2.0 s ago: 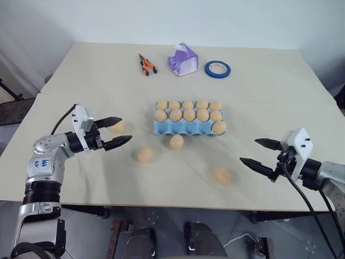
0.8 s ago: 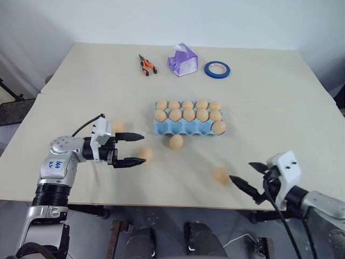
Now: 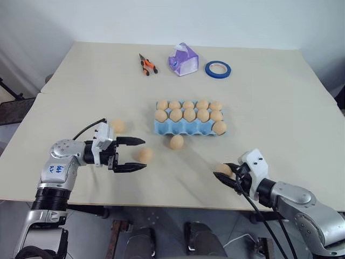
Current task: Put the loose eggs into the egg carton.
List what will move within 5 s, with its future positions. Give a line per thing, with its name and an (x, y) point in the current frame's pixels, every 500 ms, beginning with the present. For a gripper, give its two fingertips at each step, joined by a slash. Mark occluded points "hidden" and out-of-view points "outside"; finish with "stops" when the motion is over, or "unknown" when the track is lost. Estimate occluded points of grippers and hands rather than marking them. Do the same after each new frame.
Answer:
brown egg: (224, 172) (222, 131) (208, 121) (206, 124) (205, 126) (204, 128) (204, 128) (202, 127) hidden hidden hidden
brown egg: (176, 142) (176, 142) (176, 142) (176, 142) (176, 142) (176, 142) (176, 143) (174, 142) (180, 135) (186, 127) (188, 126)
left gripper: (146, 142)/(147, 165) (143, 137)/(147, 160) (130, 128)/(141, 148) (115, 128)/(128, 147) (99, 128)/(115, 145) (91, 130)/(107, 147) (103, 131)/(116, 150) (105, 131)/(118, 149) stops
right gripper: (223, 163)/(213, 172) (224, 124)/(211, 133) (211, 115)/(198, 122) (221, 127)/(209, 139) (231, 139)/(219, 155) (233, 145)/(220, 164) (189, 136)/(173, 150) (177, 134)/(161, 147) (181, 123)/(165, 137) (186, 113)/(169, 127) (195, 111)/(179, 125)

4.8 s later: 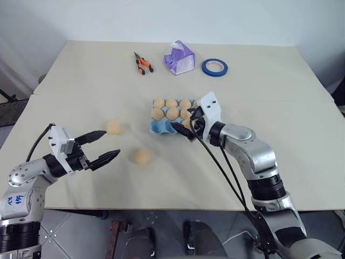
brown egg: hidden (202, 127) (205, 127) (207, 128) (207, 127) (208, 127) stops
brown egg: (188, 125) (187, 127) (190, 127) (192, 127) (191, 127) (193, 127) stops
brown egg: (142, 156) (143, 157) (145, 156) (147, 156) (147, 156) (156, 149) (169, 129) (179, 119) (182, 126) stops
brown egg: (113, 127) (114, 127) (117, 127) (120, 126) (120, 126) (121, 125) stops
left gripper: (107, 131)/(121, 149) (102, 134)/(117, 150) (110, 145)/(126, 160) (120, 148)/(138, 162) (142, 146)/(158, 159) (154, 142)/(168, 151) (167, 123)/(180, 130) (178, 109)/(192, 118) (171, 111)/(188, 123) (120, 130)/(138, 139) (107, 129)/(124, 137)
right gripper: (187, 110)/(170, 122) (207, 112)/(192, 129) (217, 126)/(207, 146) (225, 138)/(218, 161) (226, 142)/(217, 164) (228, 141)/(218, 163) (233, 140)/(223, 163) (237, 139)/(226, 162) (237, 138)/(225, 161) (232, 137)/(222, 160) (230, 136)/(221, 159)

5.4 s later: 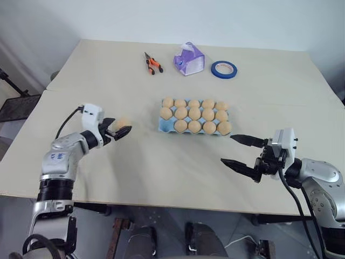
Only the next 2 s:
brown egg: (123, 124) (135, 119) (160, 115) (167, 121) (164, 122)
left gripper: (115, 119)/(132, 126) (133, 114)/(145, 122) (159, 108)/(170, 118) (161, 110)/(171, 123) (136, 115)/(147, 131)
right gripper: (230, 137)/(220, 159) (230, 138)/(220, 160) (233, 141)/(221, 162) (235, 141)/(223, 162) (230, 135)/(220, 157)

